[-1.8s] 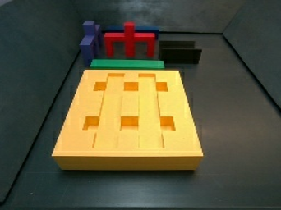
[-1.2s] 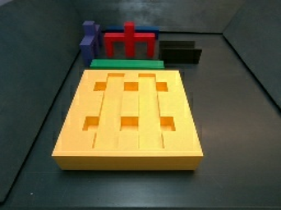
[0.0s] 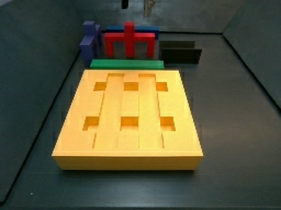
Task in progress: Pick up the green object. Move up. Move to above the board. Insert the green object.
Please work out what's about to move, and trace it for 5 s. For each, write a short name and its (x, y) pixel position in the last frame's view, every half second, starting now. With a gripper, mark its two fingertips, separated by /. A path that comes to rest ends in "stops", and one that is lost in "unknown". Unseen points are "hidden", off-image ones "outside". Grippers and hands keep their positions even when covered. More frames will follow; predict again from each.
green rectangular bar: (127, 66) (127, 66) (127, 66) (127, 66) (127, 66) (127, 66) (127, 63) (126, 61) (127, 47) (128, 34) (129, 22)
white robot gripper: (125, 8)/(148, 17) (127, 16)/(142, 28) (130, 35)/(136, 50) (128, 53)/(128, 67) (126, 57)/(126, 70) (124, 61)/(123, 73) (124, 63)/(123, 70) (123, 61)/(123, 67) (124, 46)/(124, 53) (125, 32)/(125, 38) (126, 21)/(125, 27)

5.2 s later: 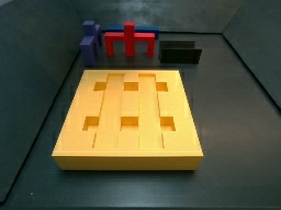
green rectangular bar: hidden hidden hidden hidden hidden hidden hidden hidden (104, 38) (104, 66) (105, 92)
white robot gripper: outside outside outside outside outside outside outside outside (94, 33)/(122, 34) (94, 63)/(120, 64) (93, 90)/(118, 90)

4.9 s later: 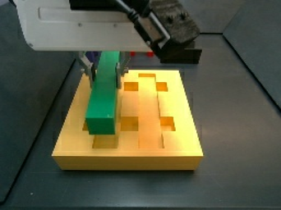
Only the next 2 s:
green rectangular bar: (105, 89) (105, 103) (108, 104) (107, 105) (107, 106)
white robot gripper: (93, 88)/(119, 88) (94, 100)/(118, 100) (97, 101)/(122, 101) (97, 101)/(121, 102) (97, 103)/(121, 104)

